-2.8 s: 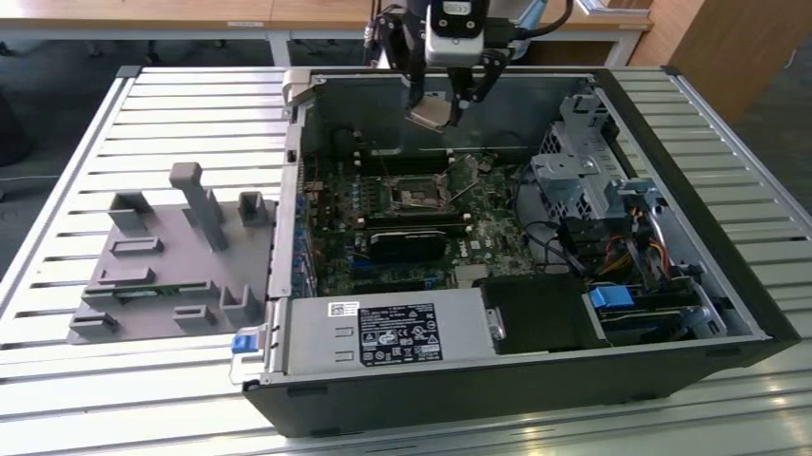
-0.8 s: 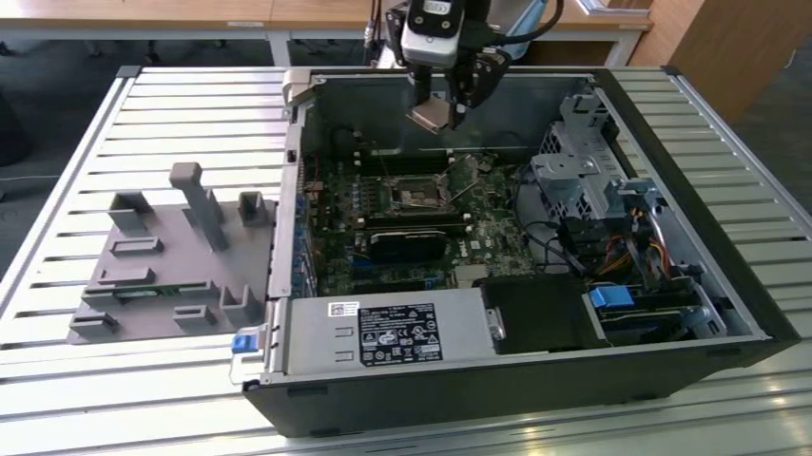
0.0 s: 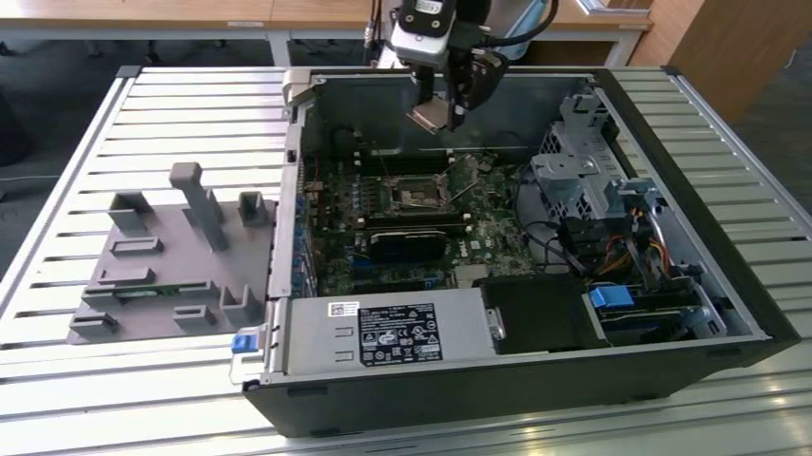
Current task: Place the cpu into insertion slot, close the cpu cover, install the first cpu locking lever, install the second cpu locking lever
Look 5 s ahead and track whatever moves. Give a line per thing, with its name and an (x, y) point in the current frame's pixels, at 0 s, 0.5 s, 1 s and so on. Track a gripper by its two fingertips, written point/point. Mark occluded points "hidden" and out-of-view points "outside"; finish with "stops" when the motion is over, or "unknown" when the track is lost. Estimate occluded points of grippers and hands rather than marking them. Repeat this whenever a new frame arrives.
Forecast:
gripper: (451, 139)/(425, 119) (451, 140)/(426, 119) (450, 142)/(428, 120) (450, 143)/(429, 120) (449, 144)/(431, 121) (449, 145)/(432, 121) (448, 147)/(434, 122) (447, 149)/(435, 124) (446, 152)/(435, 127) (445, 156)/(434, 131) (444, 158)/(434, 133)

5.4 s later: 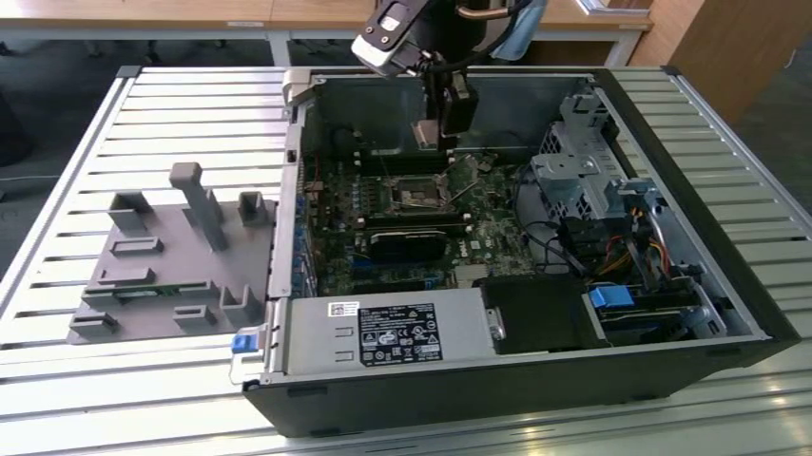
square silver CPU: (431, 133) (431, 135) (430, 138) (429, 141) (429, 143) (429, 146) (429, 149) (428, 151) stops
gripper: (443, 160)/(434, 135) (442, 163)/(434, 138) (442, 165)/(434, 140) (441, 167)/(434, 142) (440, 169)/(433, 144) (440, 172)/(433, 147) (439, 174)/(432, 149) (438, 176)/(432, 152) stops

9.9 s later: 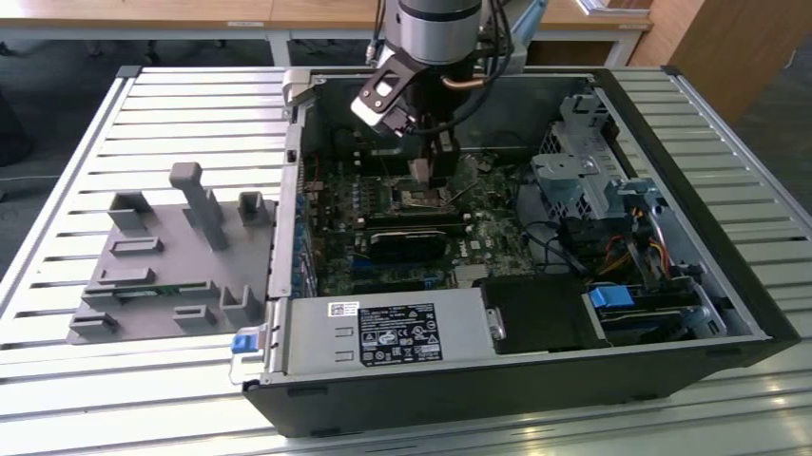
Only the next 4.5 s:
square silver CPU: (425, 171) (425, 173) (425, 175) (424, 177) (423, 179) (422, 181) (420, 183) stops
gripper: (435, 195)/(429, 170) (435, 197)/(428, 172) (434, 199)/(428, 174) (433, 200)/(427, 176) (431, 200)/(425, 176) (429, 199)/(424, 176) (427, 203)/(422, 180) (425, 205)/(421, 182) stops

